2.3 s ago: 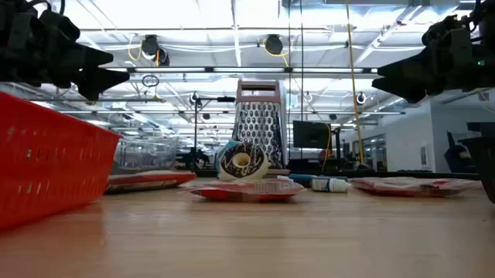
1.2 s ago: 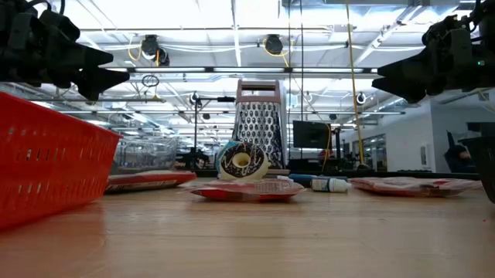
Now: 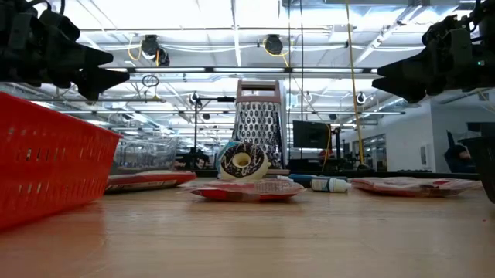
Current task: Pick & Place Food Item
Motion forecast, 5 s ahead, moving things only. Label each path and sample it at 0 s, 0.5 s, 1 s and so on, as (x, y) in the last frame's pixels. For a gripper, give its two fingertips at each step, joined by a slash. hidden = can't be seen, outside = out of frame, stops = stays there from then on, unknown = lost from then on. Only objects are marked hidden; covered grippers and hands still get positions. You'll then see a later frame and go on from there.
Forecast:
robot's right gripper: (382, 96)/(376, 105) (382, 96)/(376, 105) (382, 96)/(376, 105) (382, 96)/(376, 105) (382, 96)/(376, 105) (382, 96)/(376, 105) (379, 63)/(374, 89) (377, 61)/(373, 90) (405, 146)/(425, 162) (398, 182)/(420, 199) (411, 201)/(427, 210)

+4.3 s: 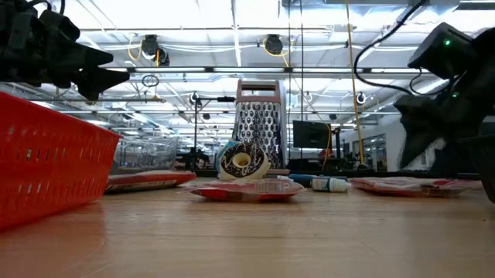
red popcorn packet: (414, 186) (413, 186) (404, 178) (364, 131) (339, 85) (334, 107) (314, 117) (296, 108) (293, 106) (279, 98) (208, 65)
robot's left gripper: (129, 77)/(112, 59) (129, 77)/(112, 59) (129, 77)/(112, 59) (131, 70)/(118, 54) (130, 51)/(115, 25) (132, 57)/(122, 25) (177, 65)/(176, 36) (252, 66)/(258, 43) (265, 80)/(272, 60) (263, 68)/(263, 67) (190, 30)/(190, 30)
robot's right gripper: (404, 174)/(427, 191) (404, 194)/(426, 209) (403, 195)/(407, 198) (346, 83)/(346, 83) (344, 59)/(344, 59) (339, 76)/(339, 76) (316, 76)/(316, 76) (295, 71)/(295, 71) (294, 66)/(294, 66) (294, 65)/(295, 66) (297, 61)/(297, 62)

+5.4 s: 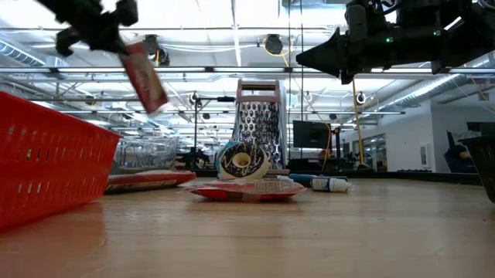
red popcorn packet: (144, 77) (124, 114) (110, 134) (112, 137) (122, 139) (133, 140) (116, 124) (109, 126) (115, 156) (108, 171) (108, 171)
robot's left gripper: (129, 54)/(130, 53) (109, 96)/(110, 95) (104, 108)/(111, 101) (110, 116)/(126, 100) (114, 114)/(130, 102) (126, 113)/(127, 112) (123, 94)/(123, 94) (127, 102)/(127, 102) (136, 132)/(138, 132) (128, 128)/(138, 131) (166, 55)/(178, 46)

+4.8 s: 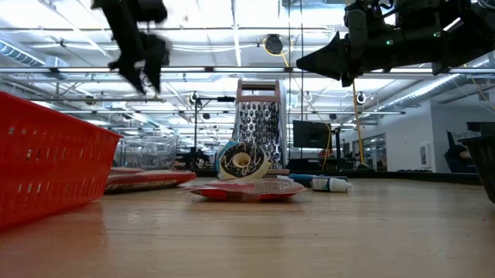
dark marker with white cap: (322, 178) (322, 178) (322, 178) (322, 178) (317, 173) (303, 140) (285, 90) (281, 79) (280, 78) (271, 67) (188, 36)
robot's left gripper: (146, 94)/(160, 92) (168, 40)/(175, 22) (168, 72)/(178, 55) (177, 82)/(187, 67) (181, 92)/(192, 79) (207, 85)/(215, 63) (242, 72)/(245, 50) (275, 76)/(280, 60) (277, 76)/(281, 66) (276, 67)/(278, 63) (209, 32)/(206, 22)
robot's right gripper: (297, 67)/(297, 67) (300, 88)/(300, 89) (306, 164)/(309, 163) (312, 188)/(314, 186) (312, 189)/(313, 187) (300, 143)/(301, 143) (281, 92)/(281, 94) (278, 79)/(278, 82) (278, 77)/(278, 81) (279, 77)/(278, 82) (294, 68)/(292, 75)

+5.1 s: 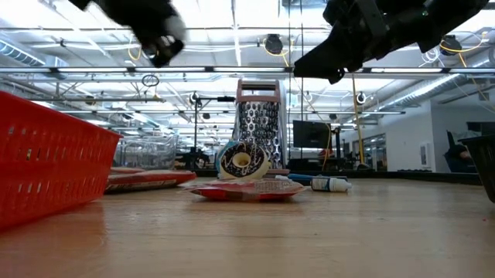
red popcorn packet: (246, 190) (246, 190) (246, 190) (246, 190) (248, 189) (257, 184) (258, 175) (270, 152) (282, 130) (292, 111) (282, 93)
dark marker with white cap: (169, 30) (15, 43) (14, 86) hidden hidden hidden hidden hidden hidden hidden hidden
blue marker: (316, 181) (316, 181) (316, 181) (316, 181) (317, 181) (322, 181) (330, 181) (338, 181) (347, 181) (357, 181) (357, 181)
robot's left gripper: (173, 28)/(166, 15) (28, 43)/(5, 19) (12, 97)/outside (65, 112)/(33, 66) (123, 111)/(113, 70) (128, 111)/(113, 71) (129, 111)/(112, 72) (142, 112)/(130, 77) (215, 86)/(219, 55) (240, 74)/(248, 51) (245, 74)/(250, 51)
robot's right gripper: (295, 67)/(293, 75) (294, 67)/(293, 74) (295, 66)/(293, 74) (293, 120)/(285, 123) (262, 179)/(256, 173) (278, 195)/(277, 195) (279, 196)/(278, 196) (266, 143)/(266, 143) (280, 77)/(280, 77) (285, 66)/(285, 66) (275, 46)/(275, 46)

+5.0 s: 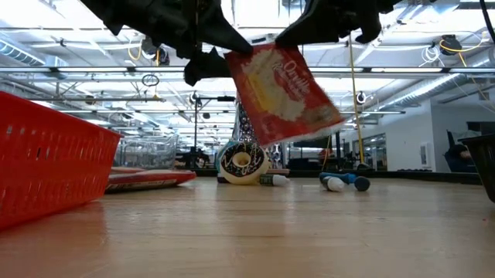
red popcorn packet: (282, 93) (284, 91) (276, 76) (268, 60) (260, 45) (260, 46) (259, 27) (265, 2) (264, 3) (231, 14) (161, 43)
robot's left gripper: (245, 74)/(250, 51) (247, 57)/(248, 53) (236, 29)/(236, 28) (226, 10)/(225, 9) (225, 12)/(225, 11) (225, 15)/(225, 11) outside outside outside outside (155, 23)/(156, 23)
robot's right gripper: (275, 46)/(275, 46) (273, 40)/(273, 40) (298, 41)/(298, 40) (302, 44)/(297, 62) (278, 56)/(275, 69) (275, 55)/(275, 56) (273, 36)/(272, 36) outside outside (272, 2)/(272, 8) (270, 30)/(270, 35)

